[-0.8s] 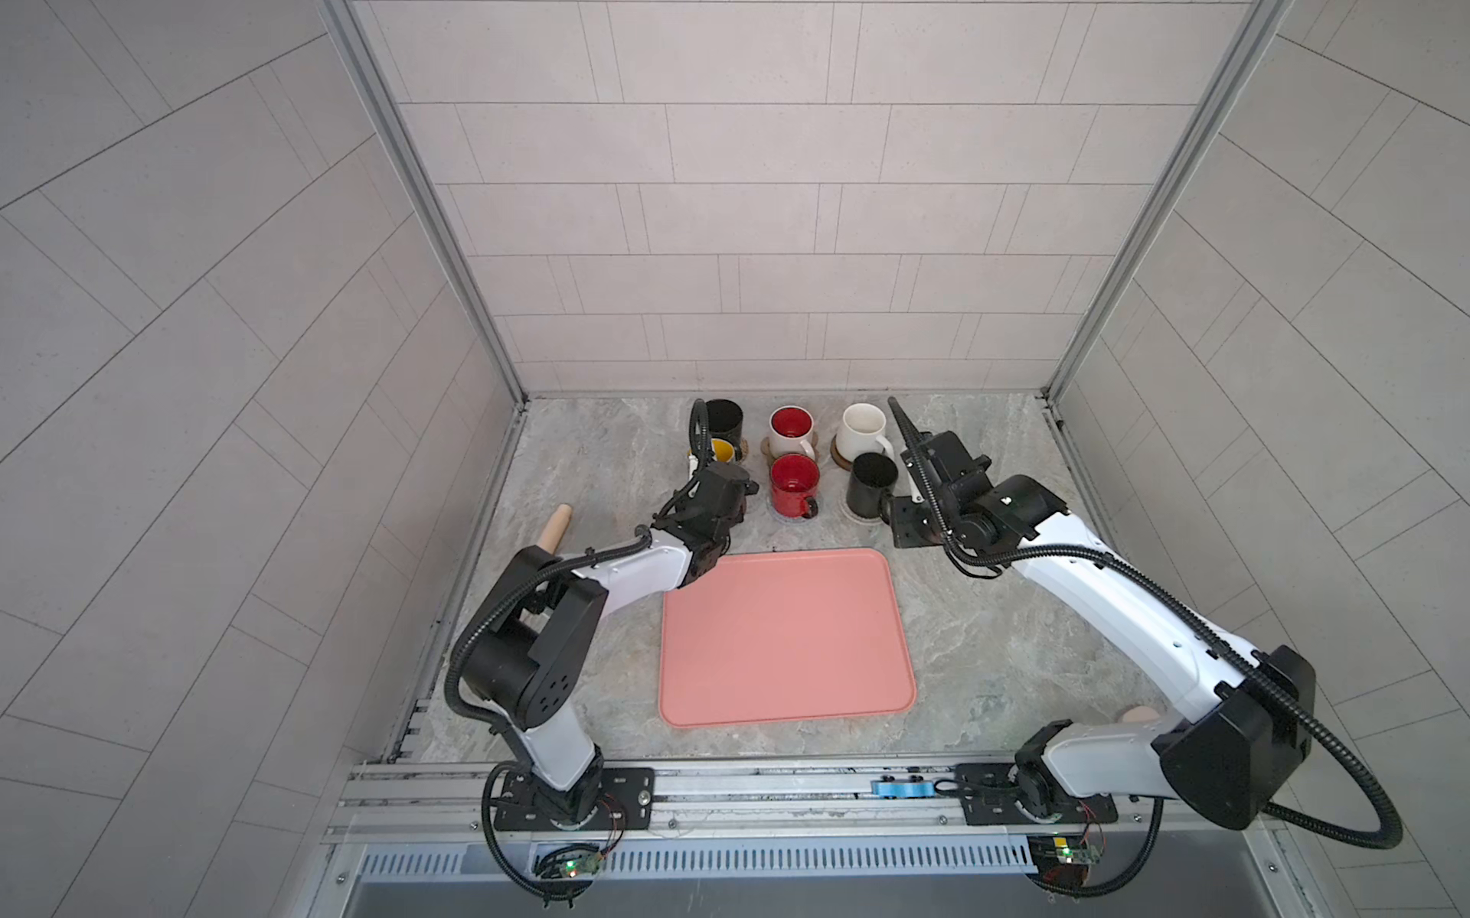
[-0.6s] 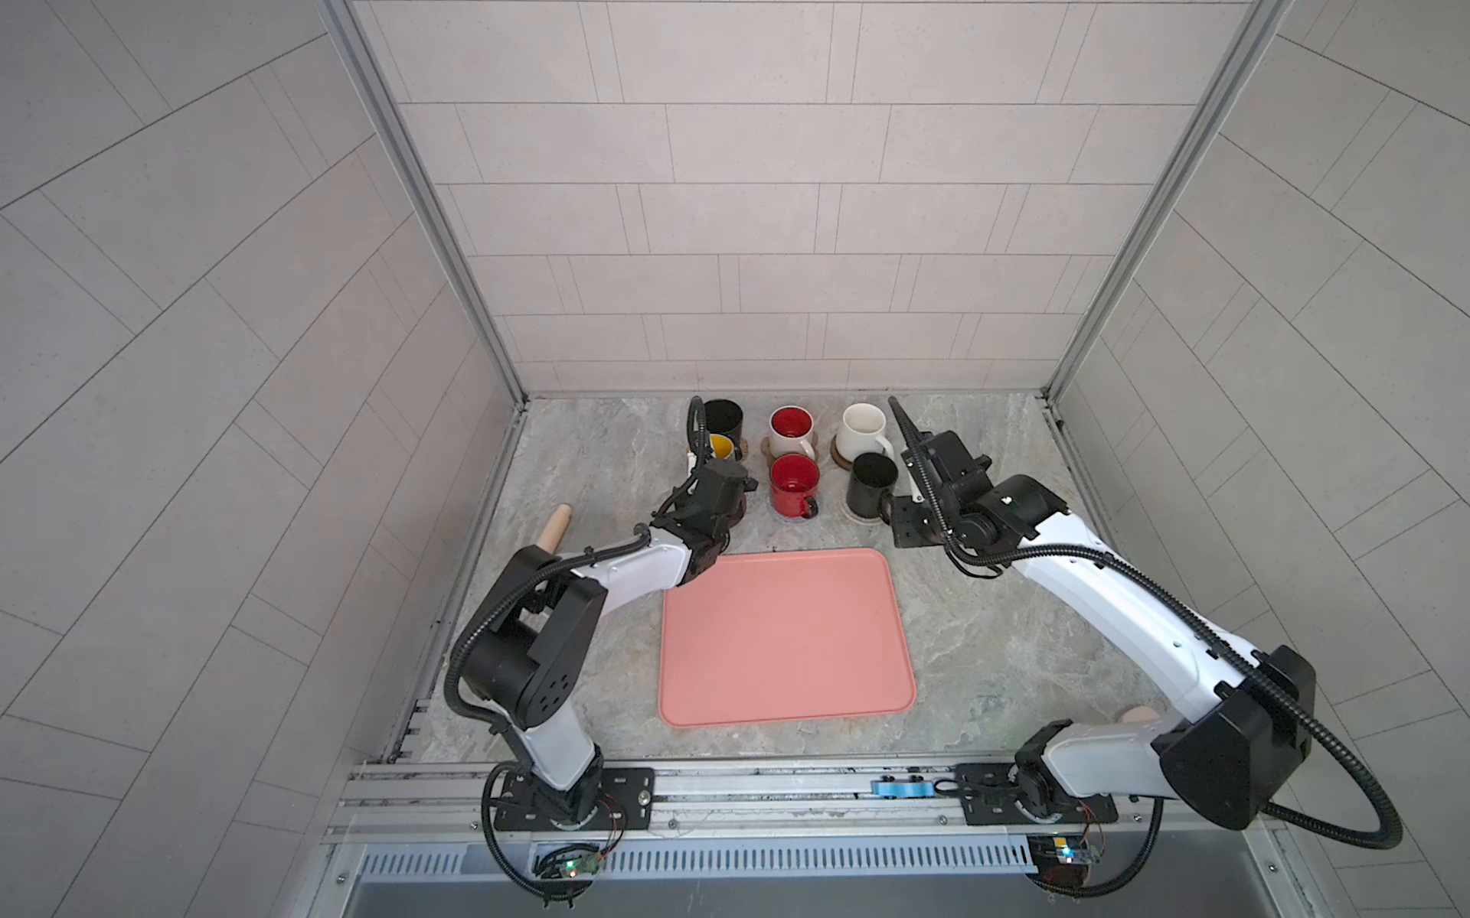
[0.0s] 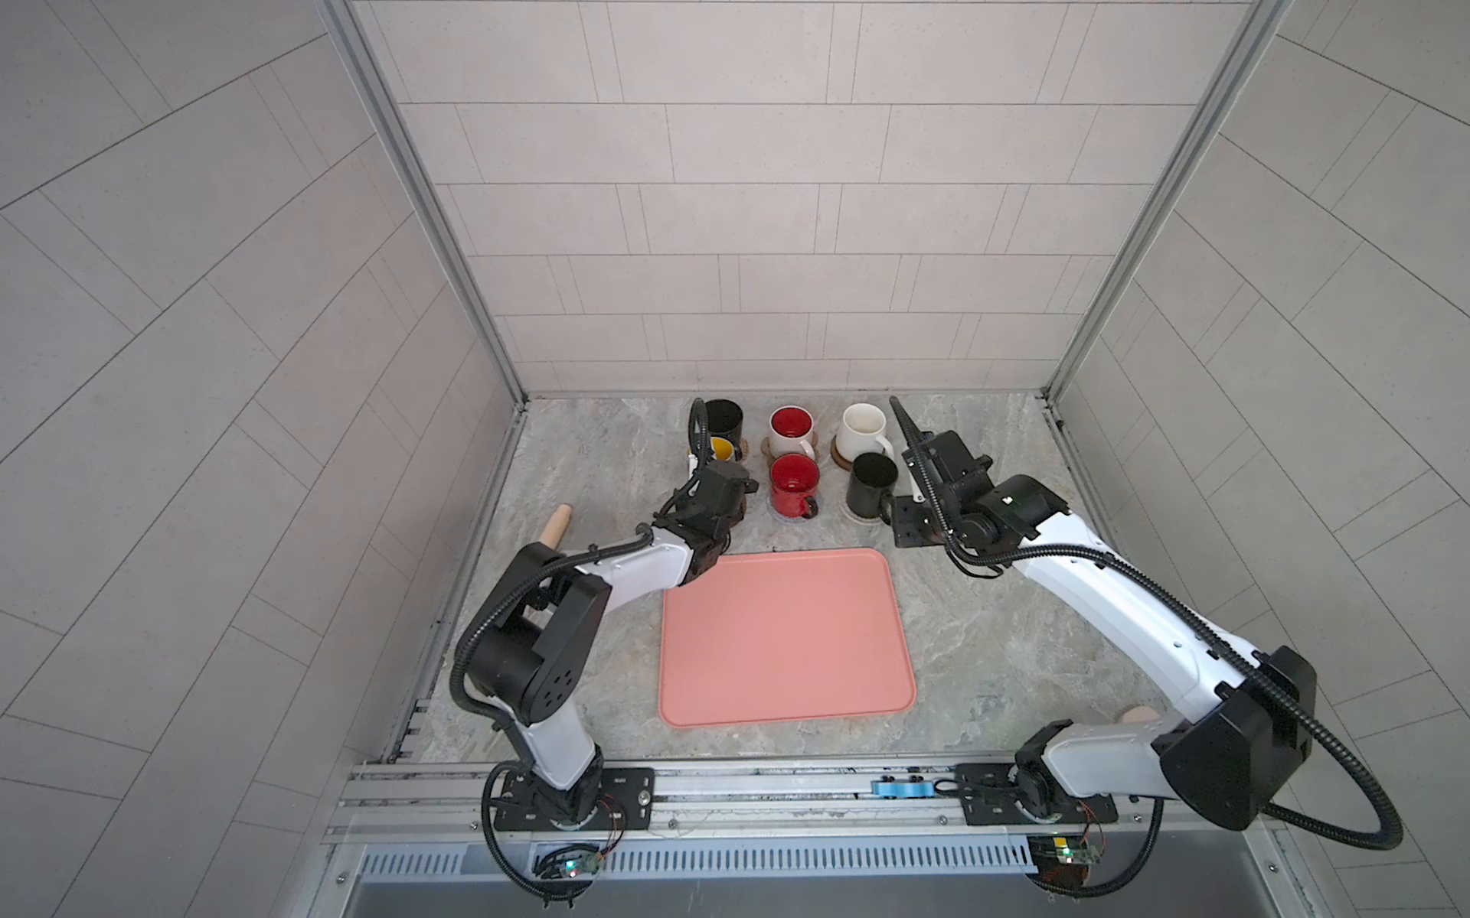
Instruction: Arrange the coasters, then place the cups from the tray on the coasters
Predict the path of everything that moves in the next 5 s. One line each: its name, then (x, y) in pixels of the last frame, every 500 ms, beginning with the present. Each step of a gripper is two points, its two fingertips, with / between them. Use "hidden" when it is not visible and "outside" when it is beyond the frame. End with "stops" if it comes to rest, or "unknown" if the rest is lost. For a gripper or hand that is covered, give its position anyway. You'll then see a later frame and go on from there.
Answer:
right gripper: (905, 468)/(923, 464) (908, 468)/(927, 464) (913, 471)/(933, 466) (919, 473)/(939, 468) (921, 475)/(942, 470) (921, 475)/(942, 470) (923, 475)/(944, 470) stops

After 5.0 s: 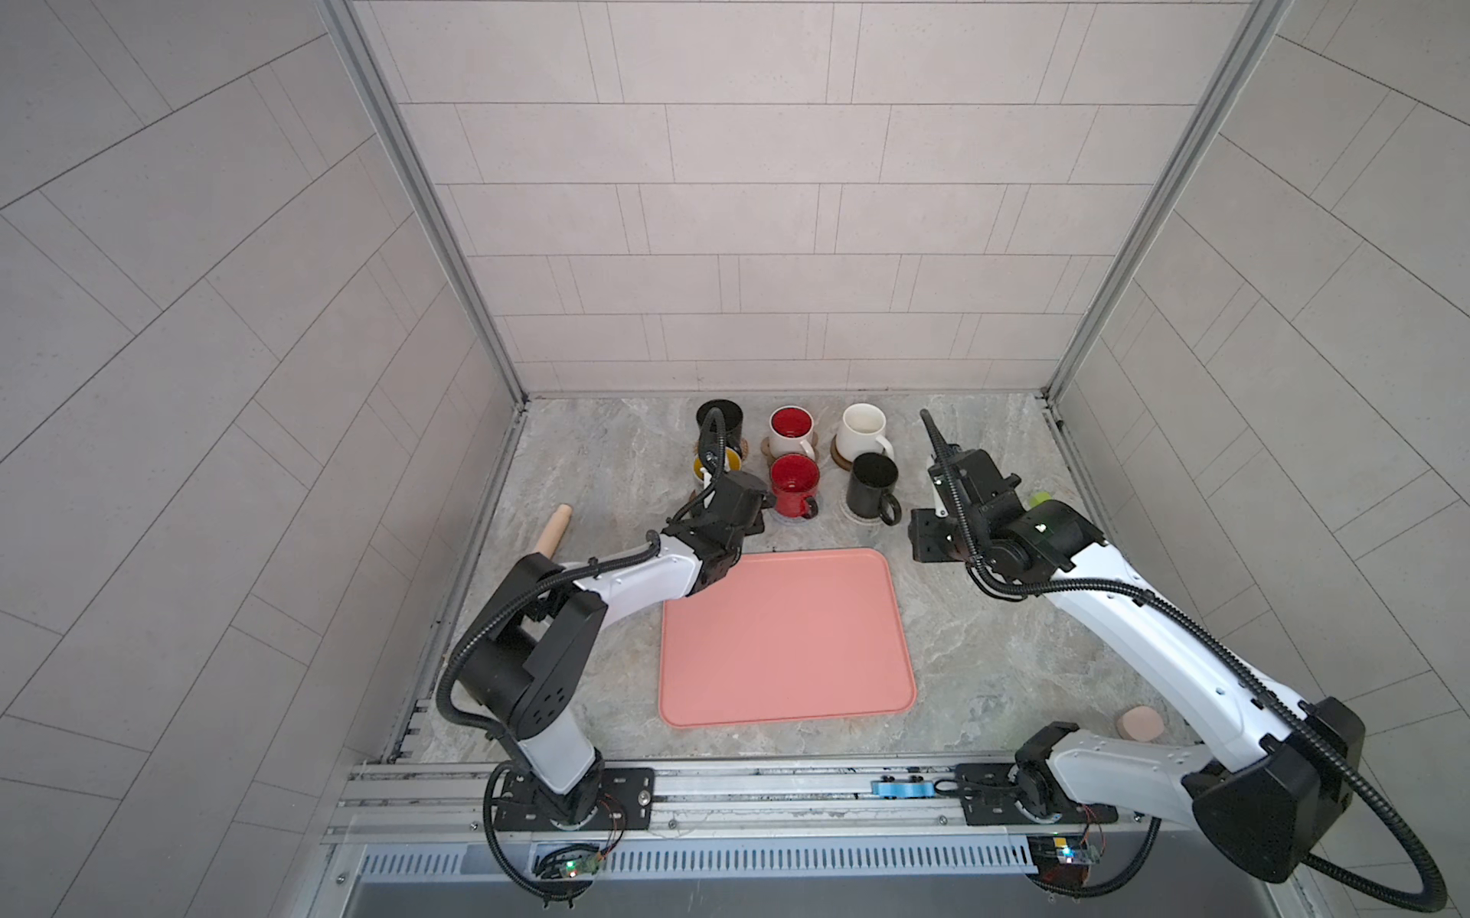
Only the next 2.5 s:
left gripper: (698, 468)/(719, 461) (629, 450)/(656, 447) (558, 503)/(586, 498) (557, 517)/(583, 513) (577, 493)/(602, 491) (579, 493)/(604, 491)
right gripper: (935, 477)/(955, 473) (977, 459)/(1002, 457) (1015, 487)/(1040, 487) (998, 502)/(1024, 502) (986, 498)/(1011, 498) (988, 496)/(1013, 496)

